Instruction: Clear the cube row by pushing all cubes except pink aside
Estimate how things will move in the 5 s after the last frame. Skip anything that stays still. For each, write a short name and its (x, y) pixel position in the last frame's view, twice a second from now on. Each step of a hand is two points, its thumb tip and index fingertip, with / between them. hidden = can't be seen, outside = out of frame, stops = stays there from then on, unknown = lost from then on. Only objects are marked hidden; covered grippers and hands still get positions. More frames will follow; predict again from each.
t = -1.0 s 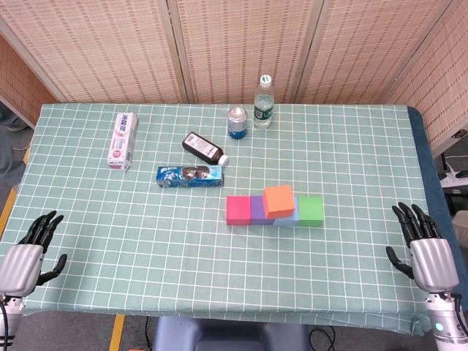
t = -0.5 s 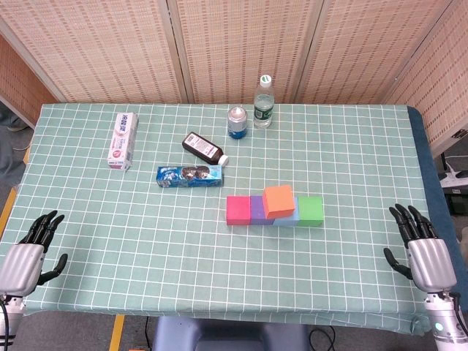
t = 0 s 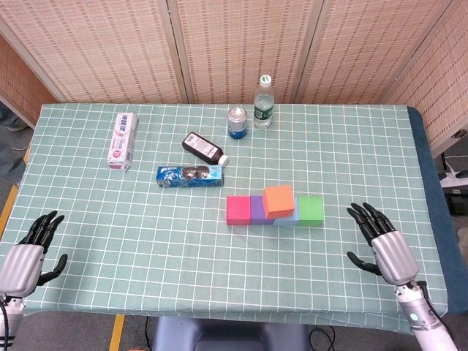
orange cube: (279, 202) (279, 202) (279, 202) (284, 200) (318, 204) (374, 226) (396, 244) (408, 256) stops
green cube: (310, 211) (310, 211) (310, 212) (312, 212) (316, 213) (318, 213) (318, 213) (318, 213) (318, 213) (321, 212) (338, 205)
right robot hand: (349, 253)/(347, 209) (299, 235)/(290, 195) (285, 222)/(277, 183) (284, 216)/(279, 183) (315, 218)/(312, 188) (370, 241)/(369, 210) (385, 256)/(384, 211) (355, 241)/(354, 197) (326, 227)/(324, 190) (318, 225)/(316, 191) (334, 218)/(335, 186)

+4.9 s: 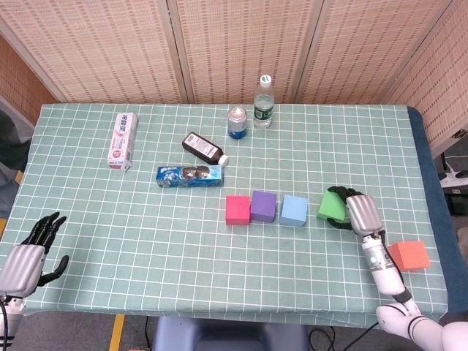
green cube: (333, 207) (361, 198) (362, 194) stops
light blue cube: (293, 211) (293, 211) (293, 211) (293, 211) (299, 212) (314, 237) (328, 251) stops
purple cube: (263, 206) (263, 206) (263, 206) (263, 206) (263, 206) (263, 206) (263, 206) (263, 206) (263, 206) (266, 205) (279, 197)
right robot hand: (328, 219)/(328, 189) (359, 211)/(363, 174) (334, 225)/(333, 184) (304, 230)/(301, 189) (303, 227)/(300, 196) (319, 251)/(313, 222) (332, 268)/(322, 224) (309, 252)/(306, 205) (280, 230)/(277, 188) (272, 225)/(267, 190) (285, 212)/(282, 185)

